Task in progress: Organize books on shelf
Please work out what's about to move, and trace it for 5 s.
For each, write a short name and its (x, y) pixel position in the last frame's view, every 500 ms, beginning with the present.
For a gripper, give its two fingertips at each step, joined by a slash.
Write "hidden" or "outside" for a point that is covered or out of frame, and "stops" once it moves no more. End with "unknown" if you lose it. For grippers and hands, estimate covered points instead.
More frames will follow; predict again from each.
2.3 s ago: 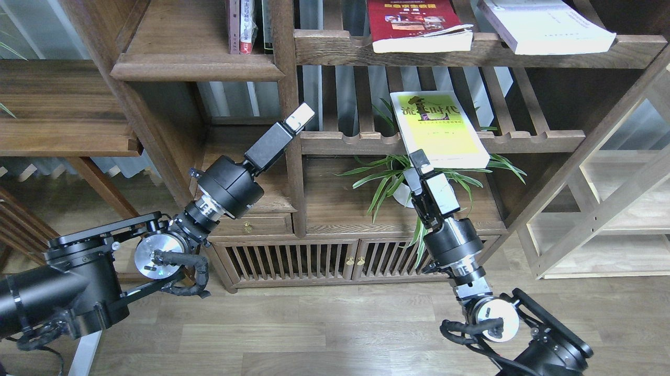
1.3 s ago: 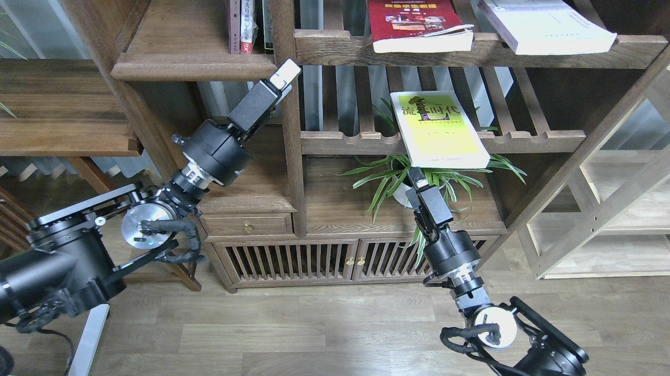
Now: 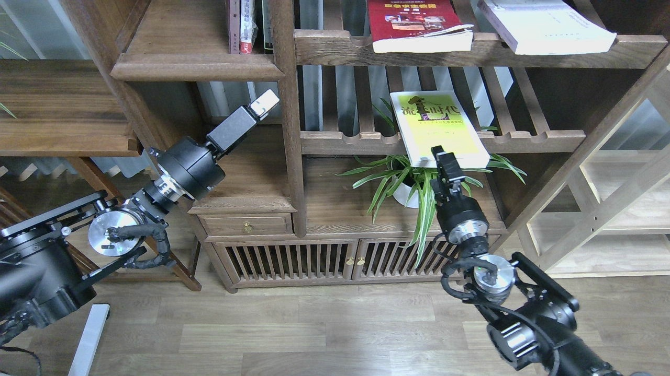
yellow-green book: (439, 128) (439, 128) (439, 128) (439, 128) (439, 128) (441, 125) (444, 116) (435, 114) (407, 135) (383, 148) (359, 162)
robot's left gripper: (257, 78)/(295, 125) (254, 79)/(292, 126) (254, 80)/(292, 126) (255, 80)/(293, 126) (255, 80)/(293, 127) (255, 82)/(293, 128) (259, 85)/(296, 130) (266, 105)/(302, 147) (293, 140)/(322, 183) (295, 150)/(323, 191) (310, 138)/(342, 176)
robot's right gripper: (459, 163)/(417, 174) (455, 167)/(415, 176) (459, 163)/(423, 166) (461, 155)/(427, 158) (456, 150)/(427, 154) (445, 139)/(443, 139) (449, 127)/(447, 128) (443, 134)/(441, 134) (410, 161)/(408, 161) (383, 184)/(382, 184) (373, 179)/(371, 180)

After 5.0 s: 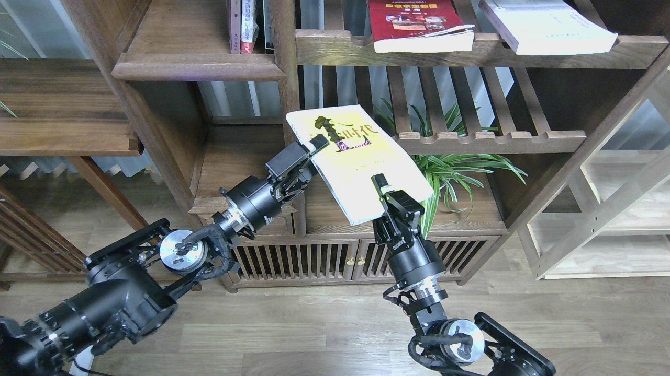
yellow-green book: (358, 162) (348, 165) (340, 171) (339, 173) (338, 169) stops
robot's left gripper: (311, 138)/(343, 175) (311, 136)/(343, 171) (317, 141)/(347, 176) (331, 154)/(343, 169) (336, 162)/(337, 164) stops
robot's right gripper: (373, 180)/(370, 180) (365, 181)/(363, 182) (351, 189)/(348, 190) (344, 192)/(339, 194) (343, 192)/(336, 195) (356, 189)/(324, 203) (348, 184)/(326, 193) (358, 196)/(333, 207) (356, 191)/(317, 211) (348, 189)/(328, 199) (346, 196)/(344, 197)

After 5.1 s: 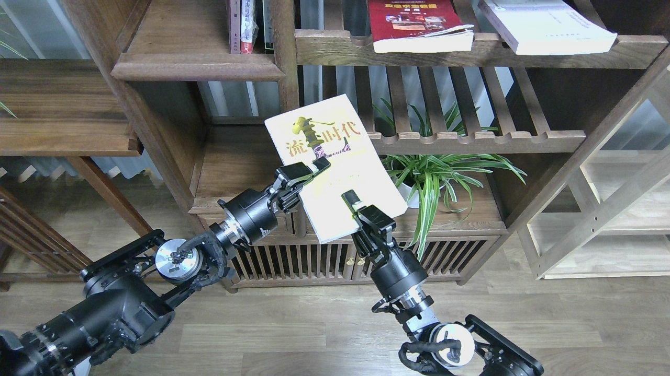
yellow-green book: (335, 167) (335, 168) (325, 174) (291, 178) (242, 163) (177, 114) (115, 64) (62, 21) (38, 11) (27, 1) (57, 0)
robot's left gripper: (332, 164)/(334, 166) (333, 165)/(335, 167) (326, 170)/(329, 173) (290, 176)/(292, 179) (261, 178)/(263, 180) (161, 80)/(163, 83) outside outside outside outside outside
robot's right gripper: (347, 196)/(343, 198) (355, 195)/(337, 204) (371, 186)/(341, 199) (402, 167)/(370, 177) (411, 158)/(377, 169) (411, 154)/(376, 166) (400, 149)/(366, 163) (394, 138)/(359, 154) (377, 132)/(344, 151) (387, 129)/(353, 148) (413, 134)/(380, 153)

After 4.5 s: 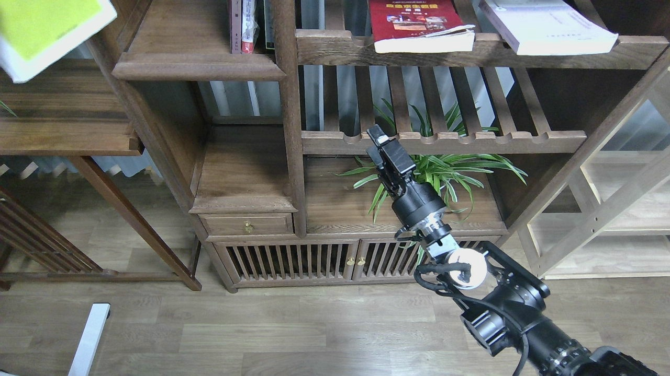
yellow-green book: (26, 0) (60, 0) (95, 0) (122, 0) (145, 0) (170, 0) (183, 0) (191, 0) stops
robot's right gripper: (388, 130)/(354, 148) (416, 134)/(382, 153) (435, 126)/(400, 144) (439, 118)/(404, 135) (439, 116)/(403, 133) (440, 116)/(404, 133) (447, 113)/(410, 129) (448, 113)/(412, 129) (449, 113)/(413, 129) (452, 114)/(415, 129) (458, 112)/(421, 128)

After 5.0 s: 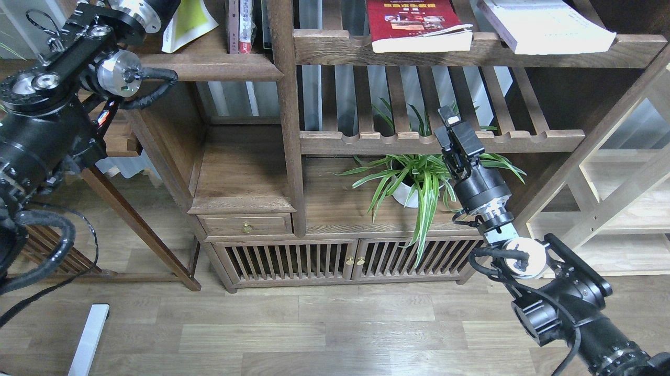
robot's left gripper: outside outside outside outside outside outside outside outside outside/(297, 1) (323, 60)/(362, 121) (339, 100)/(378, 158)
robot's right gripper: (458, 112)/(422, 128) (460, 112)/(424, 128) (460, 118)/(423, 134) (464, 119)/(427, 135) (467, 119)/(430, 136) (495, 119)/(451, 137) (541, 105)/(492, 120) (569, 89)/(516, 102) (574, 63)/(518, 75) (576, 57)/(520, 69) (577, 52)/(522, 63)

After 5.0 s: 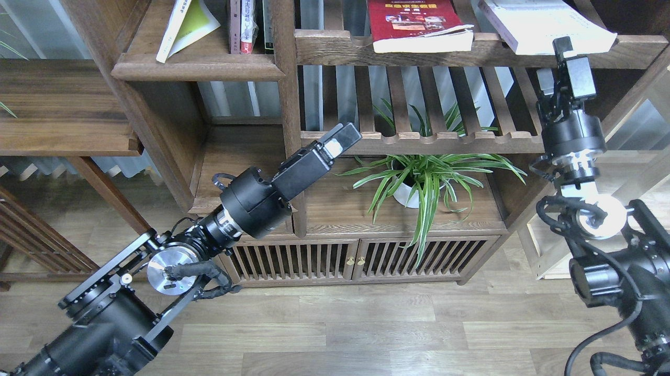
pale lavender book: (543, 20) (543, 20) (541, 21) (541, 19) (541, 12) (568, 12) (596, 21) (588, 57) (579, 96) (563, 128) (490, 130)
robot's left gripper: (339, 100)/(378, 157) (339, 102)/(378, 158) (338, 102)/(377, 158) (338, 102)/(377, 158) (334, 98)/(374, 154) (336, 99)/(375, 156) (337, 99)/(377, 156) (337, 103)/(381, 156) (328, 126)/(371, 174) (312, 140)/(353, 181) (310, 133)/(350, 173)
robot's right gripper: (577, 52)/(522, 63) (585, 40)/(535, 50) (593, 44)/(548, 54) (583, 30)/(545, 39) (562, 28)/(559, 28) (584, 25)/(582, 25) (614, 40)/(612, 40) (604, 84)/(602, 84) (600, 129)/(598, 129) (591, 156)/(589, 156) (518, 153)/(517, 153)

